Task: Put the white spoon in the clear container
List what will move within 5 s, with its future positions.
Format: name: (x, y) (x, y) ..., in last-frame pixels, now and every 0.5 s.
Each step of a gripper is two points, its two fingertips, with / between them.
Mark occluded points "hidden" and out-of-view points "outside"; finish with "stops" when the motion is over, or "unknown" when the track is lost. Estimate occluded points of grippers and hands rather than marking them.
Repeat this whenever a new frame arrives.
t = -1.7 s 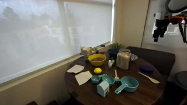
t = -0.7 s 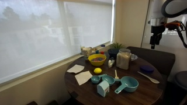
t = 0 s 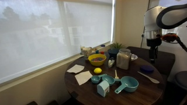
white plastic spoon: (149, 78) (149, 78) (149, 78) (149, 78) (149, 78) (149, 78) (149, 78) (149, 78) (148, 79) (147, 75) (146, 70)
gripper: (156, 58)/(153, 63) (156, 58)/(153, 63) (153, 64)/(147, 68) (150, 67)/(144, 70) (151, 67)/(145, 71) (150, 69)/(143, 72) (147, 71)/(138, 74) (144, 74)/(137, 76) (141, 74)/(139, 75) (139, 72)/(138, 72) (139, 65)/(138, 65)

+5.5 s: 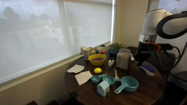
white plastic spoon: (146, 71) (141, 61) (135, 50) (135, 50) (132, 46) (128, 45) (126, 46) (124, 48) (122, 50) (122, 51) (122, 51)
gripper: (139, 65)/(138, 66) (136, 56)/(134, 56) (131, 45)/(130, 45) (131, 45)/(129, 45) (128, 40)/(127, 40) (125, 39)/(124, 39) (123, 40)/(122, 40) (121, 41)/(120, 41) (121, 43)/(119, 43) (120, 45)/(119, 46) (121, 45)/(118, 46)

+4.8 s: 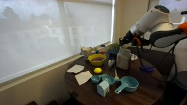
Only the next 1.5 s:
gripper: (120, 46)/(119, 46) (123, 44)/(117, 44) (123, 43)/(115, 42) (130, 39)/(120, 37)

